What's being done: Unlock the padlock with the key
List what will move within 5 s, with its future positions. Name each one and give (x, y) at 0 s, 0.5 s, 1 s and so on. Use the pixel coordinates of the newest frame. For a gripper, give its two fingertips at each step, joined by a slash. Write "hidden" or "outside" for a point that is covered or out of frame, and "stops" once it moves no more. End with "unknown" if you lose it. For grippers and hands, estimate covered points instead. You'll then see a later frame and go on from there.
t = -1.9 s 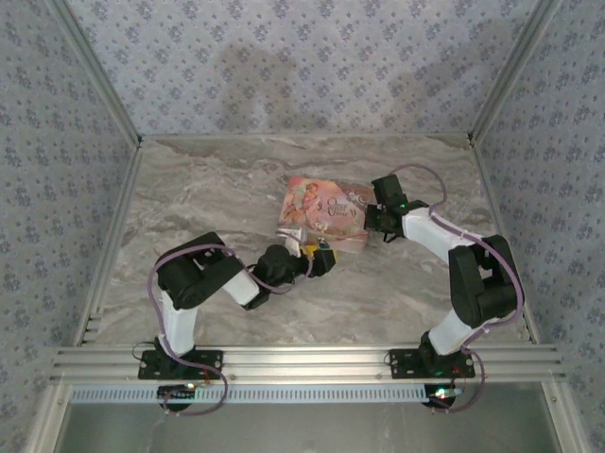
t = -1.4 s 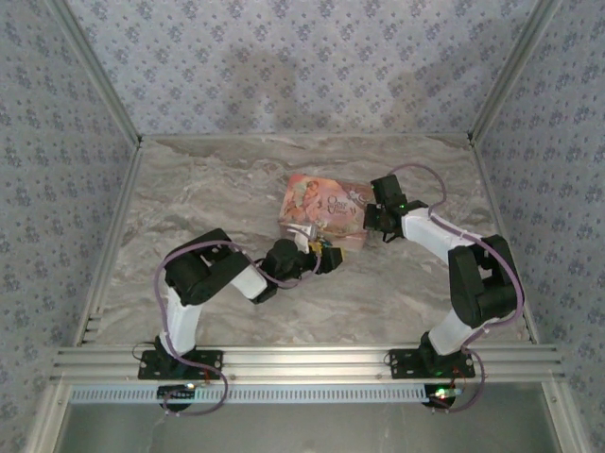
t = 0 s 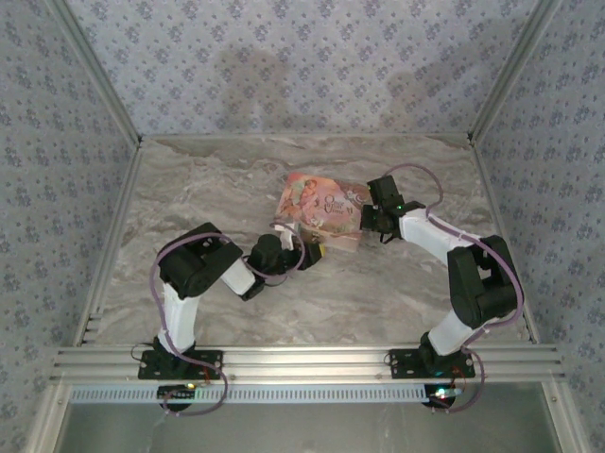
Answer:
robot's left gripper: (317, 248)/(323, 247) (314, 244)/(322, 243) (316, 241)/(322, 240) (316, 239)/(319, 238) (314, 240)/(319, 237) (318, 236)/(324, 233) (318, 236)/(323, 233) (318, 236)/(319, 235) (315, 238)/(316, 237) (311, 236)/(312, 235) (317, 242)/(318, 242)
robot's right gripper: (372, 219)/(373, 219) (372, 220)/(372, 220) (371, 221)/(371, 221) (370, 221)/(371, 221) (370, 220)/(371, 220) (371, 220)/(371, 220) (371, 220)/(371, 220) (370, 220)/(371, 220) (371, 211)/(371, 211) (362, 200)/(363, 200) (378, 201)/(379, 201)

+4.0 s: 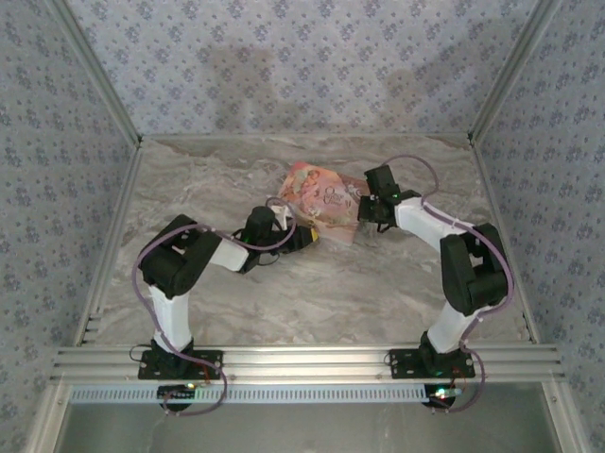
pink printed zipper pouch: (322, 201) (324, 204) (325, 207) (327, 208) (330, 208) (333, 207) (336, 204) stops
small silver key: hidden hidden hidden hidden hidden (370, 211) (360, 232) (348, 243) (343, 246) (338, 243) (339, 232)
robot's left gripper: (314, 238)/(316, 237) (311, 236)/(312, 235) (317, 242)/(318, 242) (317, 244)/(319, 243) (321, 242)/(322, 241) (325, 239)/(326, 237) (328, 234)/(329, 232) stops
robot's right gripper: (371, 211)/(371, 211) (362, 200)/(363, 200) (379, 201)/(379, 201) (375, 222)/(376, 222) (374, 219)/(375, 219) (377, 212)/(377, 213) (362, 237)/(362, 238) (353, 246)/(354, 247) (347, 251)/(347, 252) (341, 247)/(341, 247) (346, 234)/(346, 234)

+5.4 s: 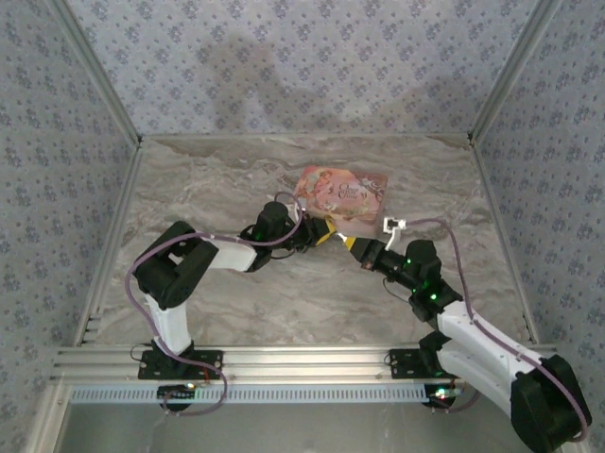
small blue padlock: (334, 229) (332, 237) (331, 244) (329, 244) (322, 241) hidden hidden hidden hidden (323, 241) (323, 241)
small silver key: (341, 236) (342, 242) (343, 247) (341, 246) (334, 241) hidden hidden hidden hidden (304, 216) (315, 212)
robot's left gripper: (332, 231)/(333, 229) (332, 232)/(333, 231) (327, 246)/(330, 243) (315, 262)/(321, 257) (295, 237)/(305, 229) (301, 222)/(308, 212) (310, 221)/(313, 216) (311, 218)/(311, 218) (300, 214)/(300, 214) (301, 204)/(301, 204) (315, 198)/(315, 198)
robot's right gripper: (347, 240)/(347, 240) (348, 248)/(348, 248) (352, 250)/(352, 250) (353, 252)/(354, 252) (334, 236)/(335, 236) (316, 226)/(317, 225) (314, 225)/(314, 224) (312, 230)/(313, 230) (322, 233)/(336, 219) (325, 212)/(335, 209) (318, 207)/(319, 209)

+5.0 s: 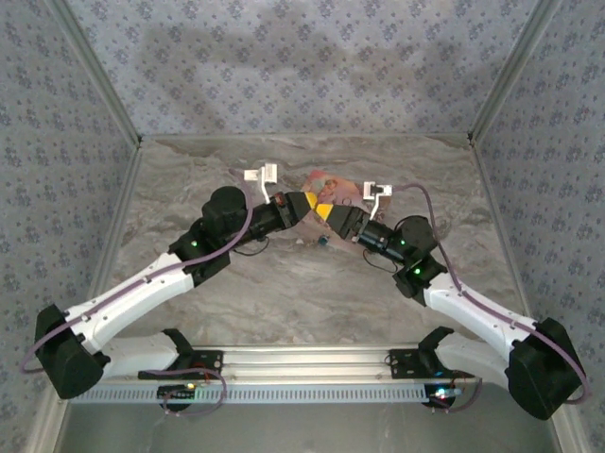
pink printed zipper pouch: (338, 212) (338, 212) (338, 212) (338, 212) (338, 212) (338, 212) (339, 212) (341, 212) (346, 208) stops
small blue padlock: (323, 241) (327, 242) (326, 241) (326, 241) (325, 240) (326, 240) (327, 239) (328, 238) (335, 236) (340, 236) (345, 236)
robot's left gripper: (315, 198)/(315, 198) (320, 199)/(320, 199) (319, 199)/(319, 199) (318, 198)/(318, 198) (295, 217)/(308, 212) (291, 258)/(313, 257) (310, 253)/(330, 257) (321, 240)/(341, 247) (328, 239)/(345, 246) (338, 240)/(352, 248) (345, 241)/(357, 247)
robot's right gripper: (319, 207)/(319, 208) (322, 204)/(322, 205) (319, 208)/(319, 209) (318, 208)/(318, 208) (349, 190)/(349, 190) (363, 165)/(363, 165) (359, 166)/(360, 166) (350, 176)/(351, 176) (345, 174)/(346, 174) stops

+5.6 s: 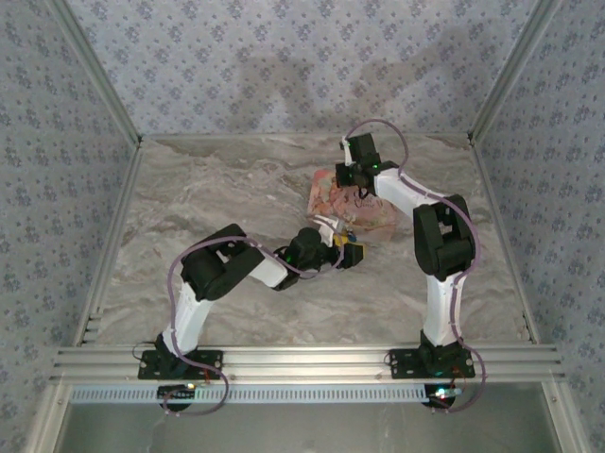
pink printed zipper pouch: (352, 205) (355, 203) (357, 202) (360, 200) (359, 200) (357, 199) (345, 199) (341, 199) (341, 198) (340, 199) (337, 201)
small blue padlock: (351, 236) (354, 233) (358, 230) (362, 226) (362, 226) (361, 226) (343, 227) (340, 228) stops
robot's left gripper: (346, 239)/(363, 246) (351, 238)/(364, 244) (335, 237)/(354, 242) (346, 234)/(366, 239) (343, 236)/(362, 241) (345, 236)/(362, 240) (340, 232)/(359, 236) (336, 231)/(354, 236) (338, 229)/(354, 232) (343, 232)/(355, 234) (338, 234)/(348, 236)
robot's right gripper: (343, 173)/(344, 173) (343, 173)/(344, 173) (344, 174)/(344, 173) (343, 175)/(344, 175) (391, 169)/(392, 169) (406, 190)/(407, 190) (393, 200)/(393, 200) (390, 200)/(391, 200) stops

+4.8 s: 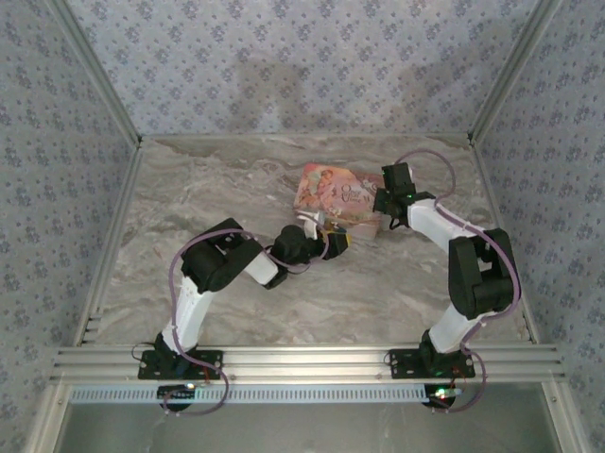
pink printed zipper pouch: (338, 200) (336, 200) (335, 200) (335, 200) (334, 200) (332, 199) (336, 201) (338, 205) (330, 210) (327, 207) (324, 205)
small blue padlock: (337, 229) (334, 229) (331, 228) (330, 226) (328, 225) (325, 223) (324, 222) hidden hidden hidden hidden
small silver key: hidden hidden hidden hidden hidden hidden hidden hidden (358, 228) (348, 244) (339, 256)
robot's left gripper: (339, 234)/(350, 236) (336, 233)/(347, 235) (333, 233)/(339, 233) (335, 230)/(344, 230) (334, 233)/(340, 232) (332, 231)/(335, 231) (332, 232)/(333, 232) (330, 234)/(331, 233) (310, 230)/(312, 229) (311, 232)/(313, 231) (332, 227)/(333, 226)
robot's right gripper: (388, 201)/(389, 201) (385, 201)/(386, 201) (384, 201)/(385, 202) (384, 202)/(384, 202) (382, 202)/(383, 202) (381, 202)/(382, 202) (385, 202)/(386, 202) (380, 214)/(381, 214) (361, 230)/(362, 231) (342, 243)/(342, 243) (344, 255)/(344, 255)

